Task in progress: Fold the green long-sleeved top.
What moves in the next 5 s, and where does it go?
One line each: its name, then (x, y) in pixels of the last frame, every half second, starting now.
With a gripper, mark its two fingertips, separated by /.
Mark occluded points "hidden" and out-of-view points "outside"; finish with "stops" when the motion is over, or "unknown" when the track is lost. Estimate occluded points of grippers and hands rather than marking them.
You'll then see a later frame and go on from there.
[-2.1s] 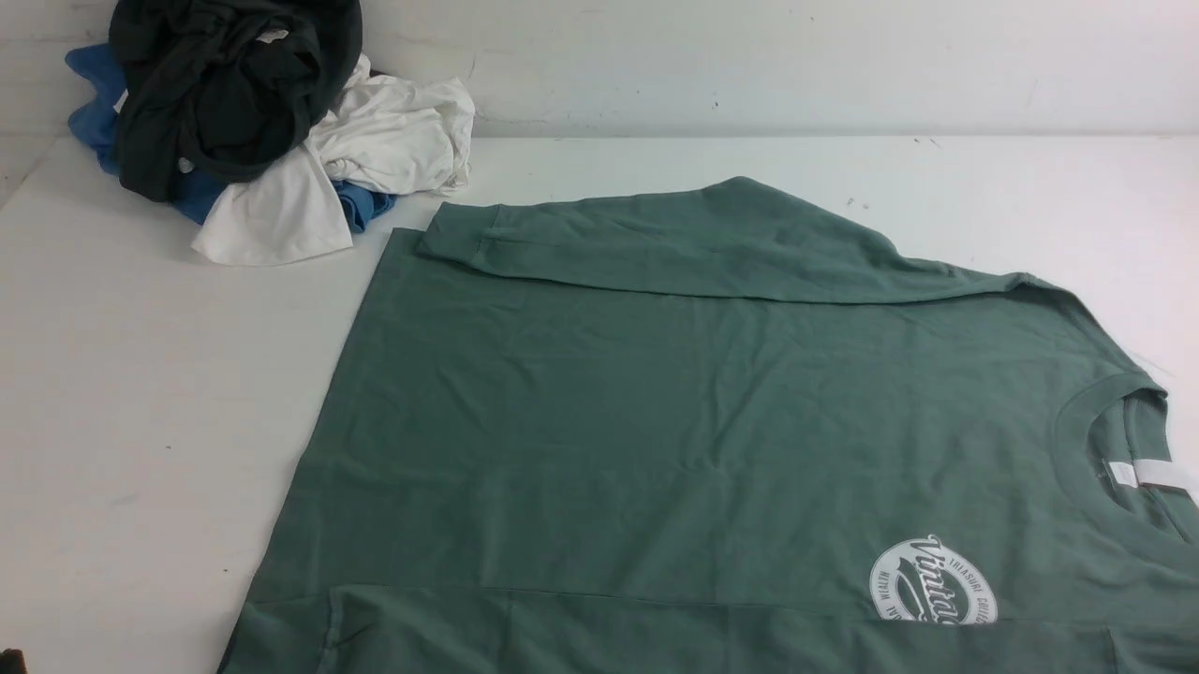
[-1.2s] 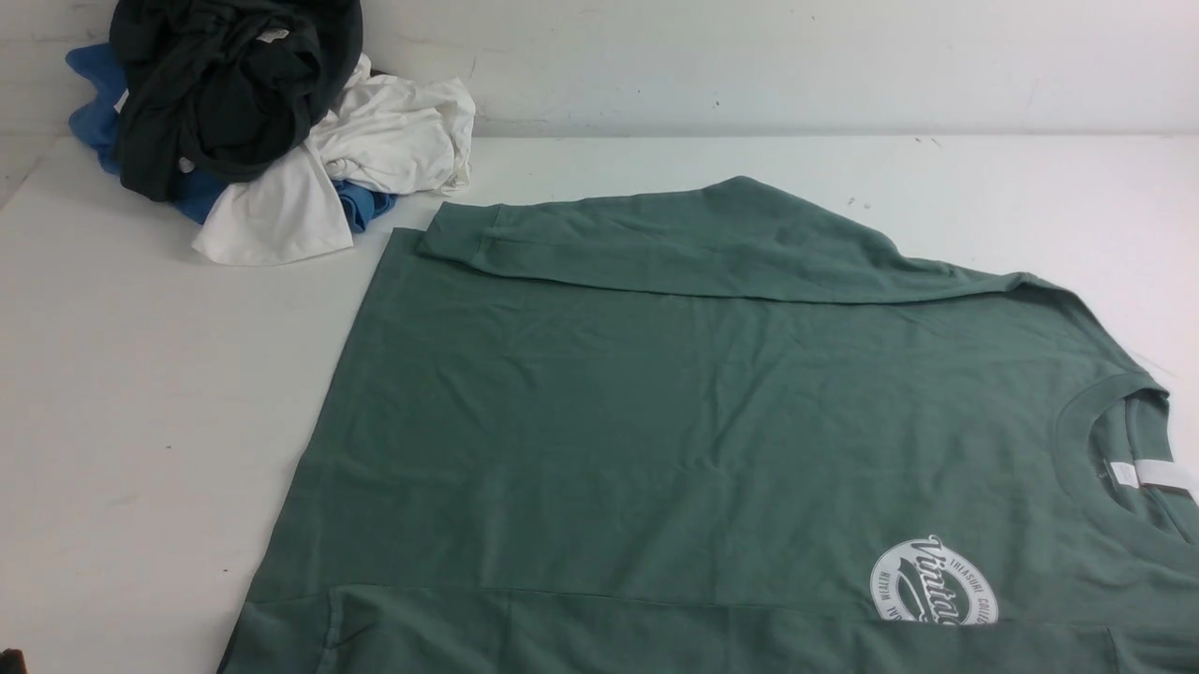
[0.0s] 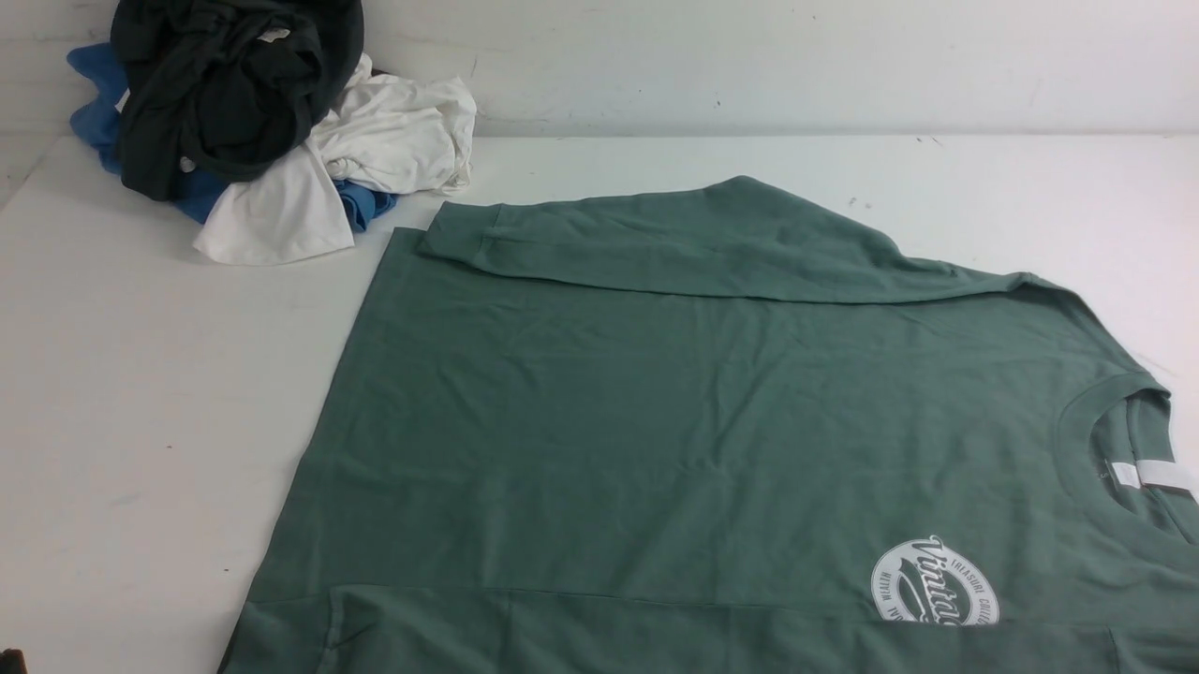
green long-sleeved top: (716, 461) (716, 461) (716, 461) (716, 461) (716, 461) (716, 461) (716, 461) (714, 460) (707, 455) (693, 446) (695, 447)
robot's left gripper: outside (94, 637)/(94, 637) (84, 590)/(84, 590) (48, 551)/(48, 551) (196, 657)/outside (254, 638)/(306, 651) (267, 629)/(293, 636) (269, 625)/(279, 627) (282, 379)/(287, 381) (307, 216)/(312, 218) (305, 274)/(309, 275)
robot's right gripper: outside outside outside outside (1108, 655)/(1108, 655) (1101, 607)/(1101, 607) (1102, 606)/(1102, 606) (1099, 592)/(1099, 592) (1076, 552)/(1076, 552) (994, 542)/(995, 542) (1033, 540)/(1036, 539)

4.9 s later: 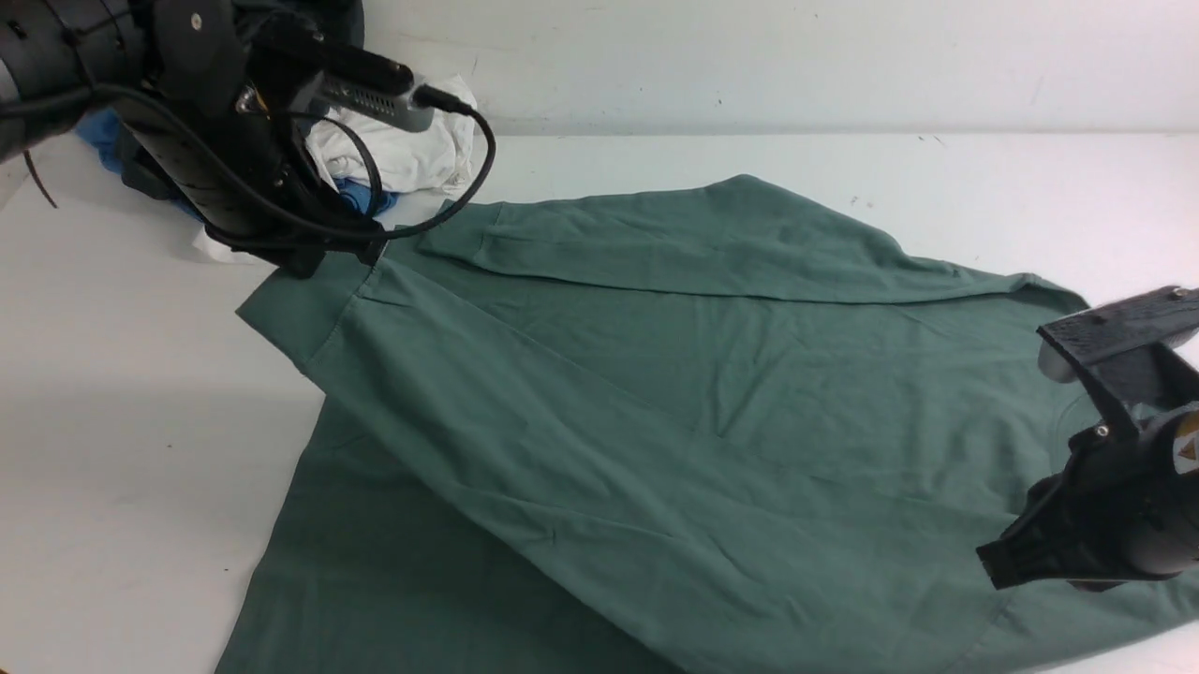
robot's left gripper: (309, 258)/(314, 260) (314, 294)/(341, 305) (397, 217)/(449, 225) (429, 225)/(475, 227) (443, 233)/(468, 233) (438, 206)/(442, 206) (387, 192)/(391, 193) (325, 379)/(329, 379) (280, 463)/(326, 474) outside outside
robot's right gripper: (1017, 549)/(1019, 548) (1049, 524)/(1059, 520) (1038, 386)/(1080, 371) (1039, 387)/(1081, 371) (1039, 387)/(1081, 371) (1040, 389)/(1082, 373) (1061, 395)/(1105, 378) (1163, 377)/outside (1119, 432)/(1163, 406) (1061, 556)/(1093, 523) (1046, 574)/(1074, 536)

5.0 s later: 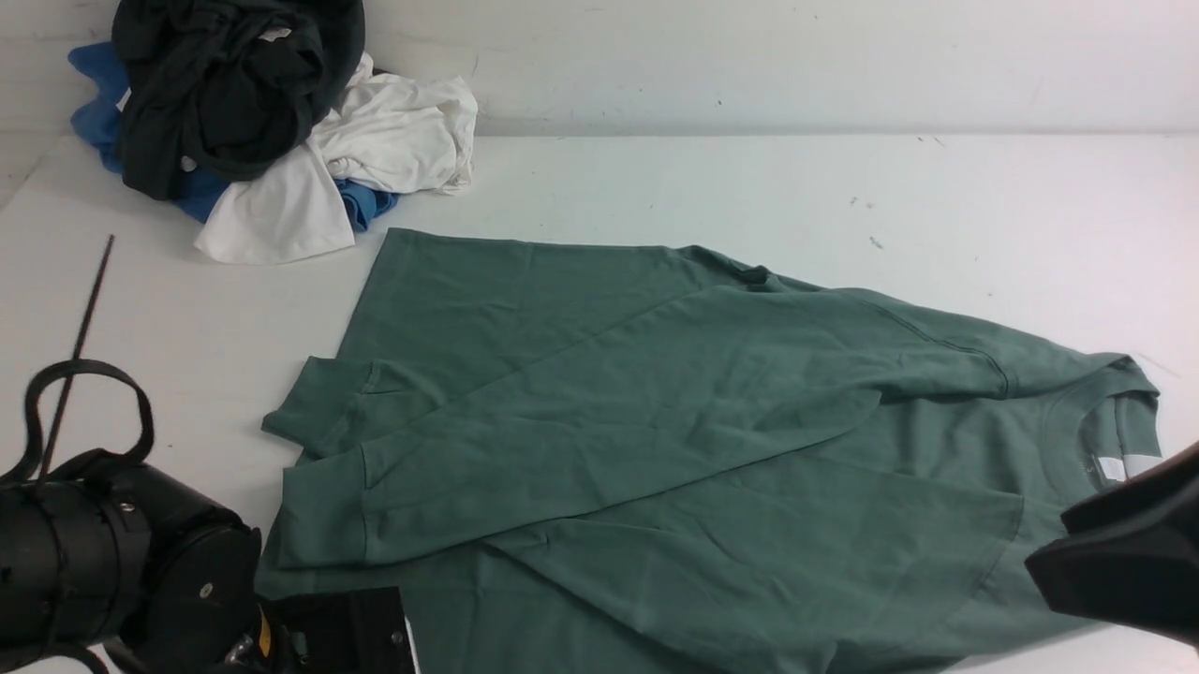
green long-sleeved top: (699, 468) (693, 470) (691, 470) (692, 470) (692, 463) (689, 436) (678, 434) (675, 434) (677, 419) (684, 382) (680, 385)
robot's left gripper: outside outside outside outside outside (202, 314)/(204, 317) (332, 472)/(337, 479) (371, 500)/(393, 557) (383, 532)/(383, 533) (237, 317)/(238, 319) (236, 310)/(238, 312)
robot's right gripper: (1046, 574)/(1074, 536) (1049, 623)/(1075, 577) outside/(1029, 636) outside/(959, 619) (971, 630)/(972, 625) (1013, 402)/(1015, 397) (943, 352)/(945, 349) (923, 354)/(926, 350) (923, 354)/(926, 350) (942, 340)/(944, 337) (982, 396)/(984, 392)

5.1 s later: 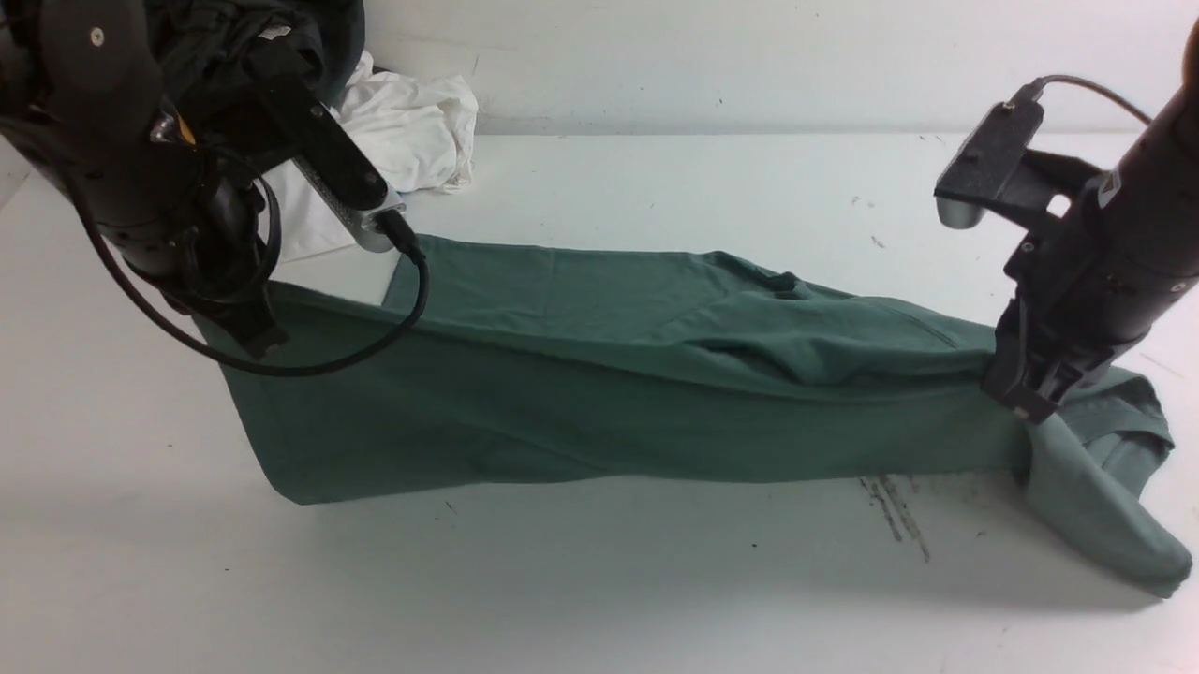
green long-sleeved top: (678, 388) (689, 339) (721, 316) (730, 313) (734, 315) (735, 317) (735, 317) (736, 318) (703, 356) (646, 419) (609, 466)
robot's left gripper: (249, 300)/(250, 302) (307, 154)/(309, 157) (368, 186)/(370, 188) (399, 174)/(405, 178) (377, 194)/(425, 215) (442, 330)/(443, 330) (446, 331)/(446, 331) (444, 332)/(444, 332) (404, 352)/(404, 352) (307, 489)/(308, 489) (266, 567)/(267, 567)
robot's right gripper: (1000, 387)/(1002, 383) (908, 235)/(910, 232) (930, 244)/(932, 242) (910, 248)/(912, 246) (919, 240)/(952, 220) (957, 244)/(1020, 225) (1092, 448)/(1165, 435) (1091, 446)/(1102, 444) (1165, 374)/(1170, 373) (1156, 416)/(1161, 417) (1134, 460)/(1139, 461)

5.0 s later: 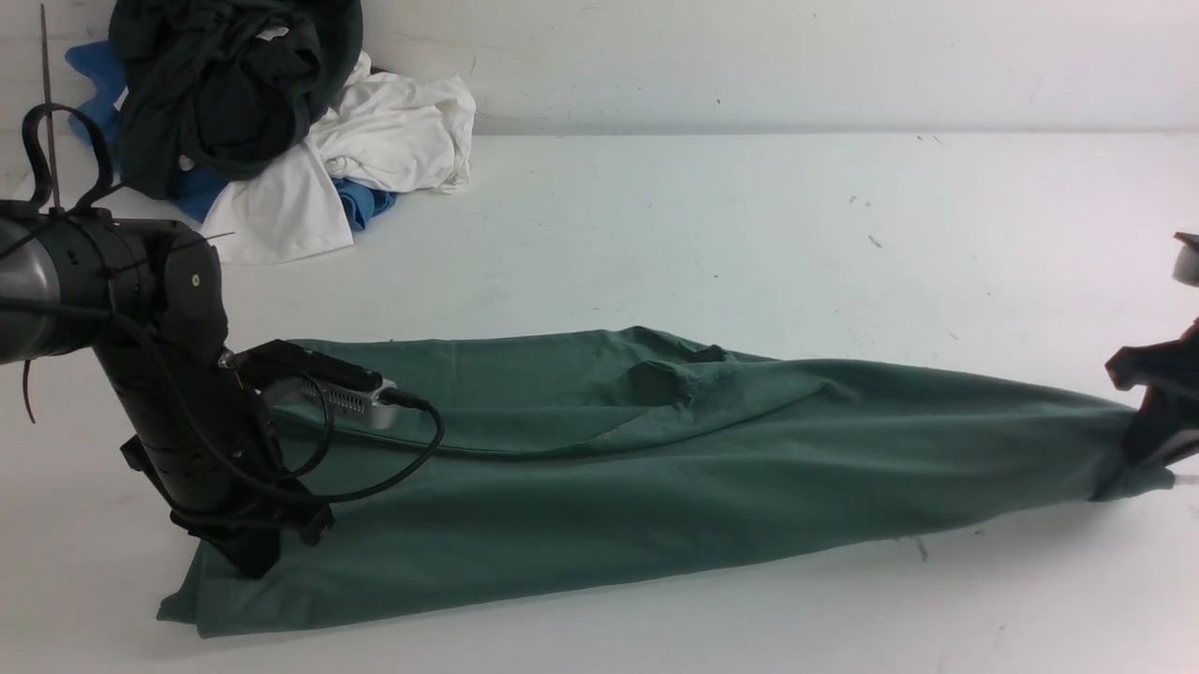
robot's left gripper: (266, 567)/(267, 567) (250, 507)/(267, 515) (239, 516)/(260, 525) (251, 551)/(271, 560) (256, 574)/(275, 583) stops
robot's right gripper: (1134, 460)/(1139, 461) (1138, 370)/(1190, 376) (778, 337)/(786, 332) (615, 453)/(615, 453) (603, 350)/(603, 350) (663, 327)/(663, 327) (590, 434)/(587, 399) (557, 462)/(554, 426) (564, 428)/(564, 426) (547, 333)/(547, 331) (546, 345)/(551, 335)

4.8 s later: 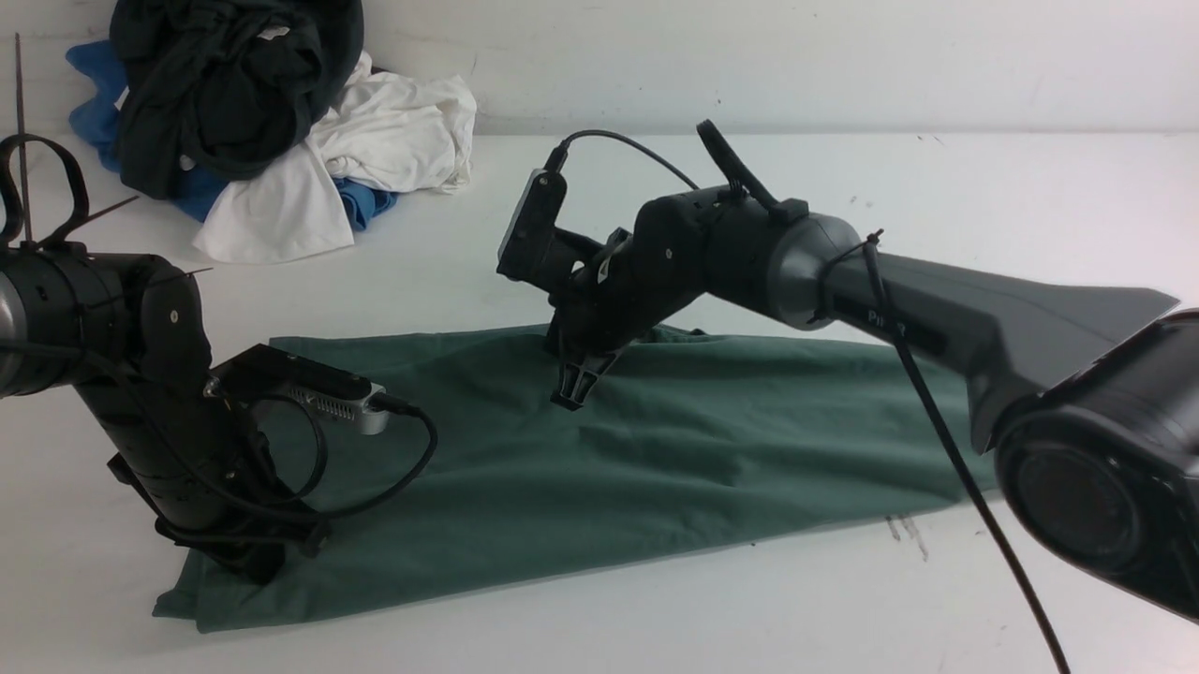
green long-sleeved top: (603, 453) (603, 453) (603, 453) (603, 453) (603, 453) (605, 453) (700, 449) (804, 425) (742, 444) (679, 463) (676, 464)
robot's left gripper: (259, 577)/(279, 585) (259, 578)/(278, 586) (259, 577)/(279, 585) (258, 578)/(278, 587) (258, 578)/(278, 587) (259, 577)/(279, 585) (273, 490)/(294, 497) (249, 426)/(272, 434) (294, 448)/(315, 456) (295, 456)/(315, 464) (349, 443)/(367, 452)
robot's right gripper: (549, 343)/(550, 342) (596, 318)/(619, 284) (956, 289)/(989, 274) (1023, 415)/(1055, 412) (1072, 422)/(1140, 423) (1067, 441)/(1101, 442) outside outside (692, 271)/(696, 268) (531, 372)/(542, 367) (638, 222)/(690, 178)

